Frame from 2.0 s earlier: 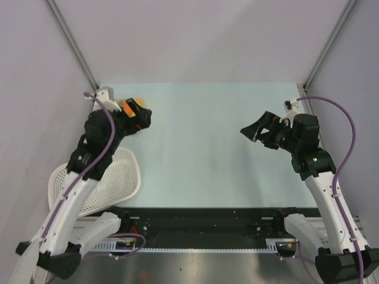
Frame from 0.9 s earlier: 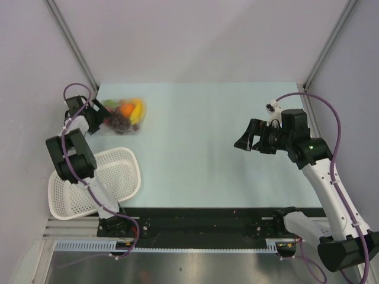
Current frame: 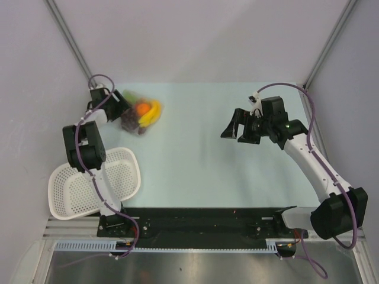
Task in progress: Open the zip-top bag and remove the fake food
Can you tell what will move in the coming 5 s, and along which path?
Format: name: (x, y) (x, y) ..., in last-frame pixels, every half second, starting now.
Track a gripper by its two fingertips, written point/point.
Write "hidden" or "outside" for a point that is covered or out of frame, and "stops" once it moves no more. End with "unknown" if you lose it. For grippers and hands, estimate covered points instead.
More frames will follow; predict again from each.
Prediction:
clear zip-top bag with blue zipper: (137, 112) (157, 122) (157, 122) (156, 122) (165, 119) (172, 121) (174, 124) (173, 127) (169, 130) stops
round red fruit: (122, 106) (144, 116) (145, 117) (146, 118) (160, 110) (170, 117) (175, 124) (175, 127) (172, 130) stops
bunch of purple grapes: (131, 121) (152, 132) (152, 132) (153, 133) (161, 131) (164, 135) (167, 140) (167, 142) (165, 145) stops
green fruit: (131, 97) (153, 106) (153, 107) (152, 107) (165, 97) (177, 103) (183, 110) (183, 113) (183, 125) (183, 132) (183, 132)
orange: (143, 109) (166, 119) (166, 119) (166, 119) (174, 122) (181, 125) (184, 128) (182, 130) hidden hidden hidden
yellow banana: (152, 114) (173, 124) (174, 125) (174, 126) (182, 128) (186, 132) (188, 134) (187, 136) (183, 142) (181, 146) (181, 146)
robot's left gripper: (121, 114)/(131, 106) (127, 114)/(139, 104) (131, 120)/(140, 112) (141, 116)/(141, 116) (152, 101)/(152, 101) (166, 110)/(166, 110) (170, 114)/(170, 114) (170, 115)/(170, 115) (165, 113)/(173, 112) (173, 102)/(180, 101) (176, 100)/(179, 99)
robot's right gripper: (222, 136)/(237, 140) (215, 134)/(230, 137) (190, 123)/(206, 126) (178, 121)/(190, 123) (179, 113)/(192, 115) (189, 108)/(200, 104) (187, 99)/(192, 95) (185, 102)/(186, 100) (181, 105)/(181, 105) (178, 108)/(178, 108) (178, 108)/(178, 108)

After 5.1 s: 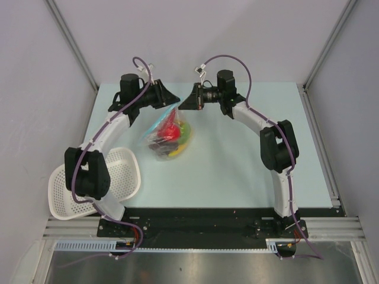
clear zip-top bag with blue zipper: (168, 133) (168, 132) (167, 132) (168, 134) (169, 135) (169, 135) (167, 135) (173, 128) (177, 128) (181, 128) (183, 136)
round red fruit: (170, 133) (170, 131) (169, 130) (171, 134) (173, 135) (173, 135) (171, 134) (175, 128) (181, 130) (184, 131) (186, 135)
bunch of purple grapes: (163, 147) (162, 146) (164, 146) (166, 147) (165, 148) (165, 148) (164, 147) (170, 144) (174, 144) (174, 145) (175, 148)
green fruit: (183, 132) (183, 131) (178, 126) (179, 127) (180, 127) (180, 127) (178, 127) (182, 124) (185, 125) hidden (192, 127)
red chili pepper: (168, 121) (168, 121) (159, 126) (160, 131) (160, 133) (160, 133) (157, 134) (165, 126) (170, 125) (175, 124) (183, 126)
robot's left gripper: (176, 100)/(180, 99) (178, 100)/(178, 100) (170, 101)/(170, 101) (173, 108)/(173, 108) (175, 110)/(175, 110) (174, 109)/(174, 109) (168, 113)/(168, 113) (161, 140)/(161, 140) (166, 152)/(166, 152) (168, 142)/(168, 142) (172, 137)/(172, 137)
robot's right gripper: (178, 108)/(178, 108) (177, 106)/(177, 106) (173, 104)/(173, 104) (177, 103)/(178, 103) (176, 105)/(176, 104) (176, 107)/(176, 107) (174, 103)/(174, 103) (177, 87)/(177, 87) (179, 86)/(187, 89) (202, 90)/(218, 96) (189, 104)/(200, 109)

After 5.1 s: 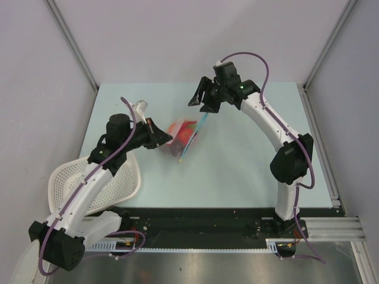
clear zip-top bag with blue zipper: (184, 137) (203, 148) (206, 156) (206, 156) (206, 156) (207, 156) (204, 141) (191, 130) (174, 126) (170, 127) (170, 128)
round red fruit: (186, 136) (207, 148) (213, 154) (213, 154) (213, 154) (213, 154) (208, 142) (188, 133) (166, 129) stops
bunch of purple grapes: (175, 149) (185, 152) (186, 157) (186, 157) (186, 157) (186, 157) (190, 152) (187, 145) (171, 141) stops
green fruit: (192, 127) hidden hidden hidden hidden hidden hidden (202, 133) (183, 125) (181, 128) (180, 128)
orange: (174, 130) (189, 133) hidden hidden hidden hidden hidden hidden hidden hidden hidden
yellow banana: hidden (191, 130) (189, 138) (189, 138) (189, 138) (189, 138) hidden (202, 142) (186, 136) (183, 137) (183, 137)
red chili pepper: (184, 126) (207, 137) (207, 144) (207, 144) (207, 144) (207, 144) (201, 136) (182, 131) (163, 129) (164, 124) (162, 128)
robot's left gripper: (172, 137)/(172, 137) (190, 139)/(192, 139) (211, 146)/(212, 146) (211, 149)/(213, 149) (210, 149)/(211, 149) (209, 149)/(210, 150) (202, 143)/(204, 144) (182, 122)/(184, 122) (164, 119)/(167, 119) (164, 122)/(165, 122) (161, 122)/(171, 122)
robot's right gripper: (190, 105)/(200, 110) (222, 123)/(239, 132) (244, 154)/(249, 158) (230, 162)/(235, 165) (226, 159)/(230, 163) (224, 162)/(224, 162) (217, 130)/(217, 130) (190, 127)/(190, 127) (170, 120)/(170, 120) stops

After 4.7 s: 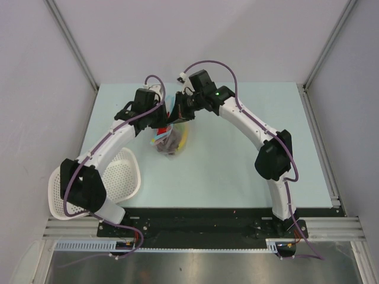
round red fruit: (164, 129) (163, 129) (163, 129) hidden hidden (149, 138) (129, 173) (124, 187) (125, 188) stops
red chili pepper: (164, 125) (160, 130) (158, 133) (159, 134) (161, 131) (164, 127) (164, 126) (164, 126) (164, 126) (164, 127) (163, 129)
robot's left gripper: (166, 123)/(169, 123) (156, 123)/(171, 122) (149, 124)/(166, 125) (149, 124)/(161, 124) (154, 121)/(166, 122) (142, 126)/(154, 126) (118, 176)/(129, 169) (115, 191)/(130, 176) (139, 145)/(150, 139) (163, 126)/(168, 125) (164, 133)/(171, 132)
robot's right gripper: (167, 123)/(167, 123) (171, 124)/(171, 124) (170, 128)/(170, 128) (169, 128)/(169, 128) (170, 128)/(170, 128) (176, 129)/(176, 129) (174, 129)/(174, 129) stops

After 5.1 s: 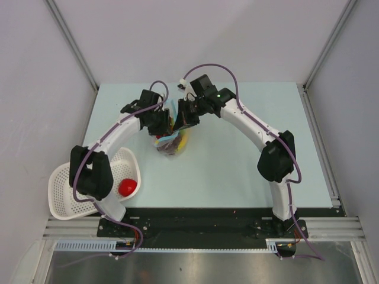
round red fruit: (127, 188) (127, 188) (127, 188) (127, 188) (127, 188) (127, 188) (115, 193) (114, 193) (113, 193) (110, 194) (104, 199)
bunch of purple grapes: (169, 144) (170, 145) (169, 141) (165, 129) (145, 125) (127, 165) (122, 173) (119, 173) stops
orange: (169, 130) hidden (169, 133) hidden (168, 136) (168, 136) (168, 136) (168, 136) (168, 137) (170, 139) (172, 141)
red chili pepper: (162, 130) (162, 133) (162, 134) (162, 134) (162, 134) (162, 134) (162, 134) (162, 135) (162, 138) (163, 141) (163, 141)
robot's left gripper: (163, 135)/(171, 134) (167, 139)/(172, 139) (168, 140)/(168, 140) (163, 123)/(163, 123) (137, 114)/(137, 114) (117, 154)/(117, 154) (112, 164)/(124, 158) (149, 127)/(155, 125) (168, 129)/(172, 127) (171, 135)/(183, 130) (176, 136)/(186, 132)

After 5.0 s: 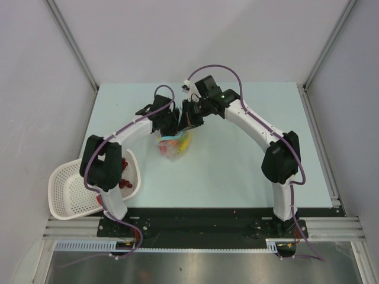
round red fruit: (105, 199) (93, 202) (95, 200) (97, 199) stops
green fruit: (180, 134) (175, 130) (167, 128) (139, 151) (128, 176) (133, 182) stops
orange: (172, 141) (171, 141) (172, 137) (173, 136) (173, 136) (172, 137) (172, 137) (172, 138) (171, 138) (172, 135) (177, 127)
robot's left gripper: (176, 136)/(186, 132) (173, 133)/(183, 130) (162, 133)/(173, 132) (125, 149)/(137, 143) (122, 181)/(132, 173) (132, 159)/(144, 151) (166, 125)/(173, 123) (176, 131)/(179, 131) (168, 135)/(179, 133) (165, 136)/(178, 135) (171, 134)/(174, 134)

